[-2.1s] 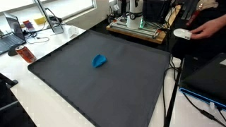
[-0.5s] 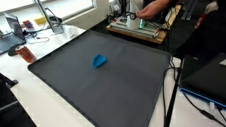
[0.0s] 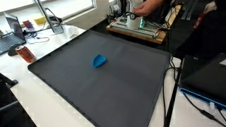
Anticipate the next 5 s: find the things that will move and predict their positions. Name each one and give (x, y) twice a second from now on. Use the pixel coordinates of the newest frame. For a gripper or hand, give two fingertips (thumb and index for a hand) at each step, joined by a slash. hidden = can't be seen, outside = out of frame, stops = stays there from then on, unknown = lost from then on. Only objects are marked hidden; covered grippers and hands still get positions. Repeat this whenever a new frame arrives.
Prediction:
white plastic dough scraper: (133, 4) (130, 7) (131, 5) (131, 4) (131, 4) (131, 4) (131, 4) (131, 4) (131, 4) (131, 4) (128, 2)
human hand: (136, 8)/(132, 10) (134, 12)/(130, 13) (165, 30)/(163, 32) outside outside outside outside outside outside outside outside
gripper: (121, 4)/(131, 1) (126, 4)/(128, 3) (129, 3)/(129, 3) outside outside outside outside outside outside outside (128, 2)/(129, 1)

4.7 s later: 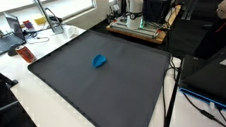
white plastic dough scraper: (130, 3) (125, 2) (108, 26) (102, 33) (96, 40) (92, 46) (92, 46) (92, 46) (95, 45) (97, 47) (96, 47)
gripper: outside (124, 7)/(124, 7) (108, 22)/(109, 23) (102, 33)/(103, 34) (97, 39)/(97, 40) (94, 43)/(95, 44) (94, 43)/(95, 44) (97, 43)/(97, 44) (100, 42)/(100, 43) (103, 46)/(103, 47) (103, 47)/(103, 47)

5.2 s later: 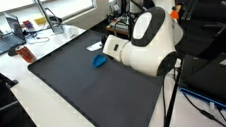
white plastic dough scraper: (96, 46) (88, 45) (84, 46) (83, 45) (86, 44) (91, 44) (95, 43) (96, 43) (97, 43) (97, 44) (97, 46)
gripper: (101, 45)/(101, 45) (93, 42)/(93, 42) (87, 42)/(88, 43) (84, 41)/(84, 42) (86, 40)/(86, 40) (90, 40)/(90, 40) (95, 40)/(96, 40) (95, 41)/(95, 40) (94, 40)/(95, 40) (95, 42)/(95, 42) (95, 44)/(96, 44)

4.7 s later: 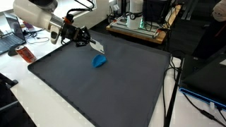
white plastic dough scraper: (97, 46) (97, 47) (97, 47) (91, 46) (85, 44) (86, 43) (86, 41) (88, 42) (91, 43) (94, 42) (96, 45)
gripper: (95, 44)/(95, 43) (96, 45)/(96, 44) (96, 46)/(96, 46) (90, 44)/(91, 43) (83, 41)/(83, 41) (83, 39)/(83, 39) (86, 37)/(86, 37) (86, 38)/(87, 38) (88, 38)/(89, 38) (91, 38)/(92, 37) (94, 42)/(95, 41)

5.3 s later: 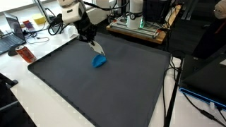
white plastic dough scraper: (97, 48) (96, 52) (96, 55) (97, 57) (97, 59) (97, 60) (98, 60) (98, 60) (98, 61) (97, 61) (96, 62)
gripper: (93, 45)/(94, 44) (92, 50)/(93, 49) (93, 52)/(93, 52) (93, 54)/(94, 54) (93, 56)/(94, 55) (94, 57)/(94, 57) (94, 58)/(94, 57) (94, 58)/(94, 57) (95, 59)/(95, 58) stops

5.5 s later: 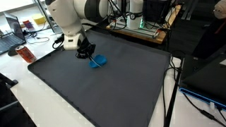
white plastic dough scraper: (95, 62) (91, 61) (88, 58) (86, 53) (85, 48) (86, 46) (86, 47) (90, 52) (95, 54) (100, 56) (104, 58)
gripper: (91, 59)/(91, 59) (87, 57)/(87, 57) (85, 53)/(85, 53) (83, 49)/(84, 48) (81, 43)/(82, 43) (84, 41)/(85, 41) (85, 42)/(85, 42) (89, 46)/(90, 46) (94, 49)/(95, 49) (100, 50)/(100, 50) (105, 52)/(105, 53)

